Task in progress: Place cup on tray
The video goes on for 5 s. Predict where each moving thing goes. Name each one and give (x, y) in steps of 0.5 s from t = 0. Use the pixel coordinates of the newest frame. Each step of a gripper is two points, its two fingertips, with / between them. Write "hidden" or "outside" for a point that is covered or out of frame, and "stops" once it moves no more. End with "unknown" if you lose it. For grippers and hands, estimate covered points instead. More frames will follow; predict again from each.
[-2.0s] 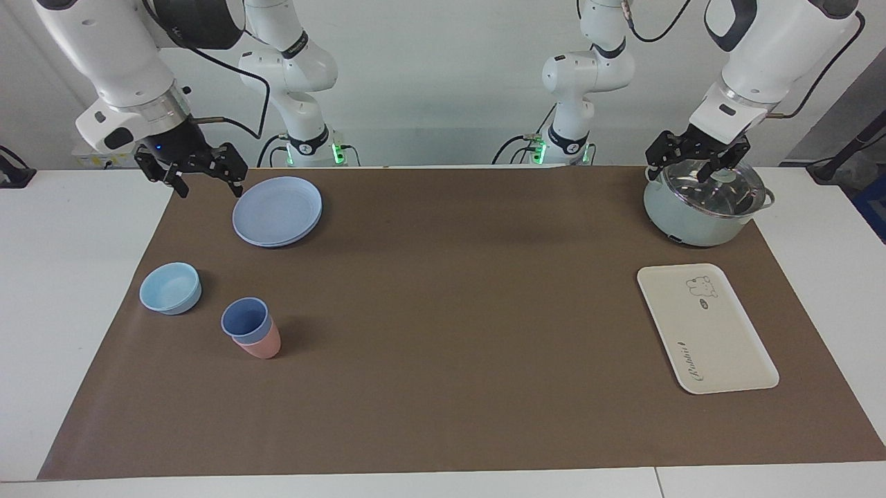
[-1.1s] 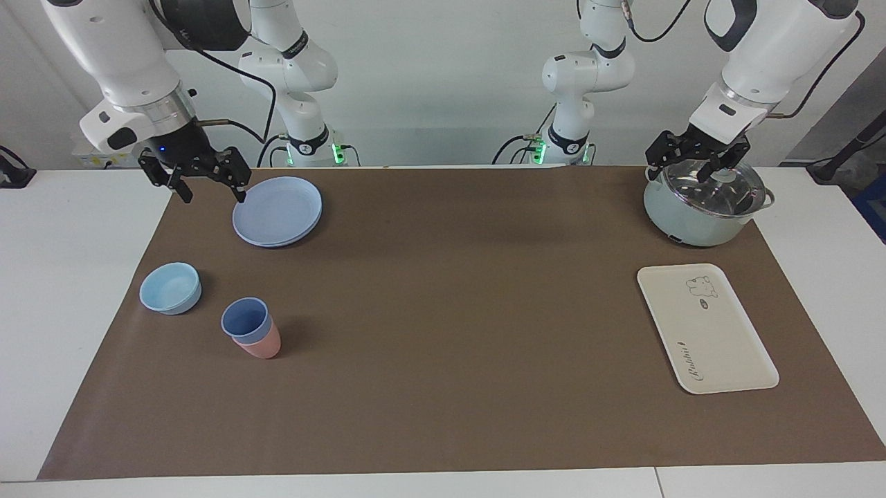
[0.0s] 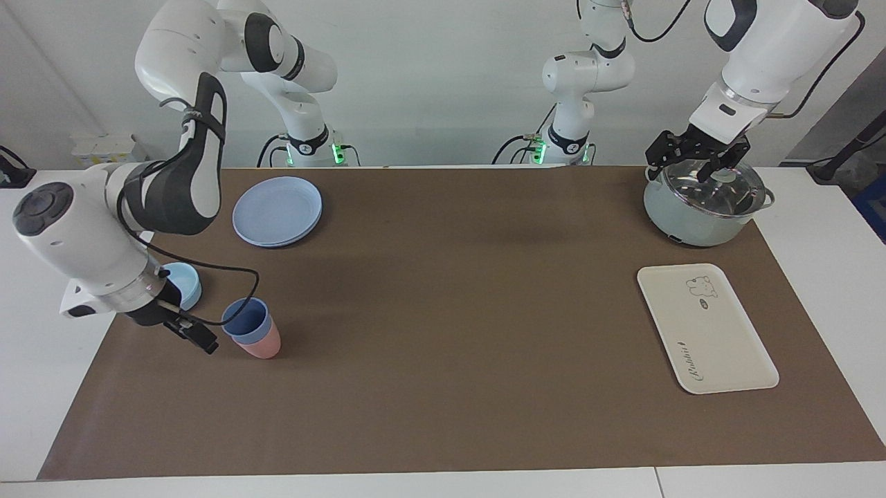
blue cup: (251, 325) (251, 325) (251, 325) (251, 325) (265, 311) (334, 281) (389, 244) (421, 217) (444, 217) stops
pink cup: (256, 335) (256, 335) (256, 335) (256, 335) (268, 324) (336, 295) (388, 259) (418, 233) (441, 234) stops
robot's left gripper: (654, 176)/(700, 177) (654, 176)/(700, 177) (654, 176)/(700, 177) (654, 176)/(700, 177) (654, 176)/(700, 177) (654, 176)/(700, 177) (654, 176)/(700, 177) (615, 180)/(658, 182) (511, 190)/(546, 186) (467, 200)/(494, 199) (461, 213)/(475, 211)
robot's right gripper: (179, 328)/(211, 347) (203, 348)/(224, 372) (225, 339)/(241, 367) (248, 331)/(259, 362) (275, 319)/(283, 343) (328, 297)/(338, 321) (387, 253)/(398, 279) (419, 228)/(427, 256) (439, 230)/(444, 258) stops

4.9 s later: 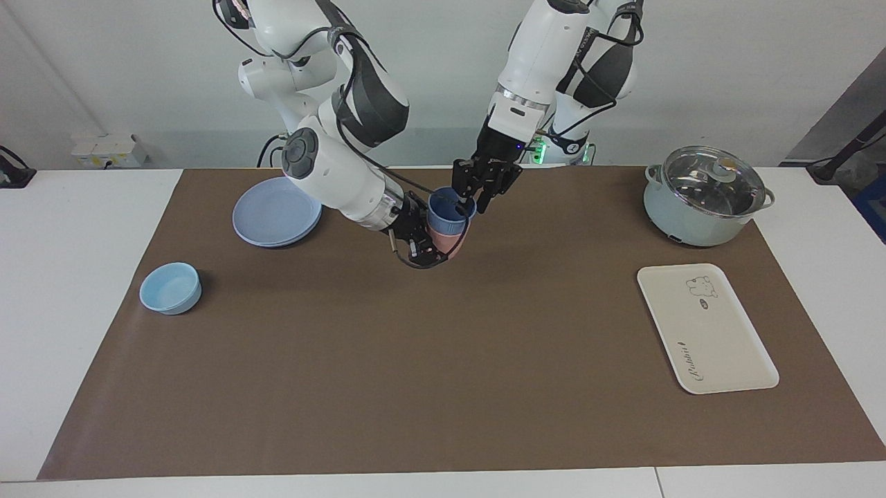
blue cup: (448, 219) (448, 216) (458, 172) (542, 204) (641, 251) (699, 284) (697, 295) stops
pink cup: (444, 235) (443, 235) (443, 234) (424, 245) (355, 276) (297, 296) (269, 300) (259, 303) (247, 306) stops
robot's left gripper: (462, 213)/(476, 212) (467, 206)/(470, 206) (484, 164)/(486, 164) (594, 207)/(596, 206) (706, 261)/(708, 261) (715, 281)/(717, 280) (717, 292)/(719, 291) (708, 288)/(735, 284) (660, 258)/(702, 260) (620, 236)/(664, 241) (648, 177)/(697, 182)
robot's right gripper: (437, 231)/(443, 259) (434, 233)/(439, 261) (434, 233)/(439, 261) (405, 254)/(405, 283) (331, 289)/(326, 318) (286, 296)/(279, 323) (268, 300)/(260, 327) (269, 300)/(261, 327) (253, 298)/(242, 331) (217, 285)/(211, 318) (191, 262)/(216, 280)

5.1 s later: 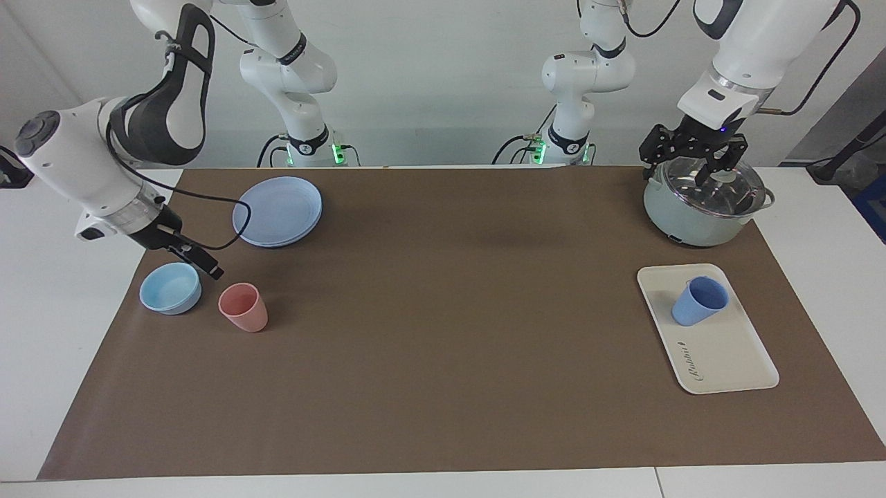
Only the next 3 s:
robot's right gripper: (193, 258)/(221, 271) (196, 223)/(239, 229) (179, 191)/(230, 196) (180, 188)/(231, 194) (184, 186)/(234, 192) (188, 181)/(238, 186) unknown

